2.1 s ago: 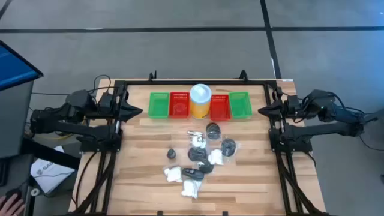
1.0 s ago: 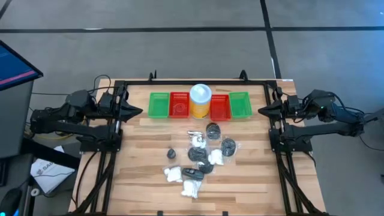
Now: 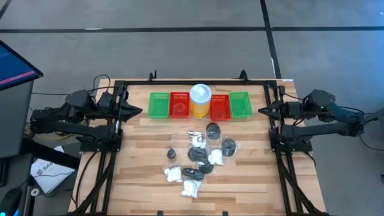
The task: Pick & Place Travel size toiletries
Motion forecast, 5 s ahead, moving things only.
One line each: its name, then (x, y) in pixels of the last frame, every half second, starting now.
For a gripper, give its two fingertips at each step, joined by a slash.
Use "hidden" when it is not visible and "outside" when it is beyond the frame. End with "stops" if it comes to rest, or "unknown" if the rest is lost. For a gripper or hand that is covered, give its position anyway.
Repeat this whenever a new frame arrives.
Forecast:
small dark bottle: (172, 154) (172, 154) (172, 154) (172, 154) (172, 154) (172, 154) (172, 154) (172, 154) (173, 151) (176, 130) (177, 110)
robot's left gripper: (144, 110)/(144, 110) (155, 113)/(155, 113) (174, 143)/(174, 143) (176, 151)/(175, 155) (174, 147)/(172, 157) (174, 147)/(173, 157) (174, 149)/(174, 159) (175, 152)/(174, 160) (176, 150)/(176, 157) (178, 124)/(180, 131) (176, 101)/(180, 106)
robot's right gripper: (257, 111)/(257, 111) (257, 110)/(257, 110) (244, 119)/(244, 119) (235, 123)/(235, 123) (234, 124)/(234, 124) (234, 124)/(234, 124) (234, 124)/(234, 124) (234, 124)/(234, 124) (234, 124)/(234, 124) (234, 123)/(234, 123) (228, 125)/(228, 125)

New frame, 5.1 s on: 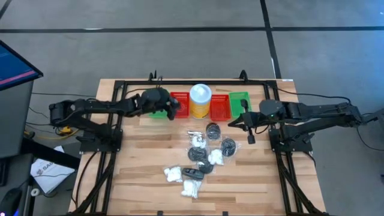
small clear packet of white items: (198, 142) (198, 142) (198, 142) (198, 142) (198, 142) (198, 142) (198, 142) (199, 142) (197, 138) (184, 123) (171, 108)
robot's left gripper: (176, 98)/(180, 103) (180, 94)/(185, 98) (179, 94)/(183, 99) (177, 92)/(184, 99) (189, 116)/(193, 124) (192, 130)/(195, 141) (194, 137)/(196, 147) (196, 141)/(196, 142) (192, 138)/(192, 138) (173, 120)/(173, 120) (163, 107)/(163, 107)

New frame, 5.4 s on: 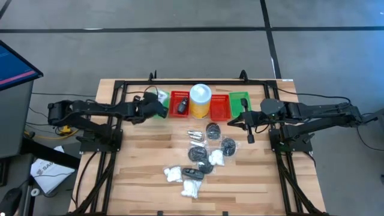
robot's left gripper: (157, 100)/(158, 100) (157, 98)/(157, 98) (157, 99)/(158, 99) (154, 97)/(159, 98) (154, 97)/(162, 99) (169, 115)/(173, 120) (170, 145)/(171, 152) (167, 158)/(169, 164) (167, 162)/(169, 169) (166, 165)/(168, 170) (167, 168)/(167, 168)
robot's right gripper: (227, 124)/(227, 124) (227, 124)/(227, 124) (227, 124)/(227, 124) (227, 124)/(227, 124) (227, 124)/(227, 124) (227, 124)/(227, 124) (222, 128)/(222, 128) (224, 128)/(224, 128) (231, 128)/(231, 128) stops

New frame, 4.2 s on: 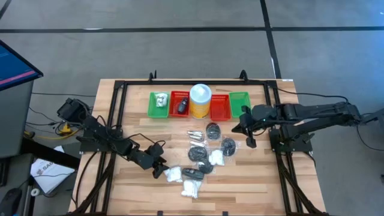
bag of white cotton balls: (173, 174) (173, 174) (172, 163) (171, 149) (166, 125) (161, 111) (158, 106) stops
robot's left gripper: (167, 163)/(169, 169) (166, 166)/(167, 170) (168, 167)/(168, 167) (165, 147)/(165, 147) (159, 122)/(159, 122) (155, 108)/(156, 108) (150, 100)/(150, 100) (157, 102)/(157, 102) (155, 98)/(155, 98) (155, 97)/(158, 100) (162, 102)/(165, 107)

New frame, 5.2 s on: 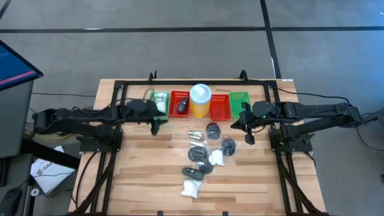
silver nail clipper: (196, 133) (196, 133) (196, 133) (196, 133) (196, 132) (196, 132) (197, 131) (198, 131) (199, 129) (200, 123) (203, 116)
robot's left gripper: (167, 115)/(169, 120) (176, 128)/(178, 134) (182, 131)/(184, 137) (188, 130)/(189, 135) (190, 128)/(191, 133) (190, 129)/(191, 135) (190, 130)/(191, 135) (190, 133)/(191, 134) (193, 128)/(194, 129) (194, 124)/(194, 125) (198, 118)/(198, 120)
robot's right gripper: (230, 127)/(230, 127) (230, 127)/(230, 127) (230, 127)/(230, 127) (230, 127)/(230, 127) (230, 127)/(230, 127) (230, 127)/(230, 127) (230, 127)/(230, 127) (230, 127)/(230, 127) (229, 127)/(229, 127) (225, 125)/(224, 122) (222, 126)/(222, 114)

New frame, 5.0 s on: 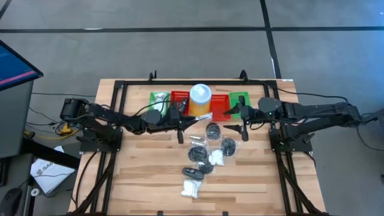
silver nail clipper: (203, 116) (211, 114) (217, 115) (218, 117) (218, 118) (219, 117) (224, 109) (225, 101) (222, 101) (219, 104) (218, 105)
robot's left gripper: (198, 118)/(198, 120) (205, 116)/(206, 117) (212, 118)/(212, 120) (212, 121)/(212, 122) (212, 120)/(212, 122) (212, 119)/(213, 123) (206, 121)/(207, 126) (206, 130)/(207, 134) (206, 132)/(207, 137) stops
robot's right gripper: (222, 126)/(222, 114) (217, 126)/(217, 114) (217, 123)/(217, 111) (217, 122)/(217, 112) (217, 120)/(217, 117) (217, 119)/(217, 116) (225, 110)/(225, 107) (224, 100)/(225, 98) (222, 99)/(223, 97) (218, 102)/(221, 97) (221, 106)/(223, 100)

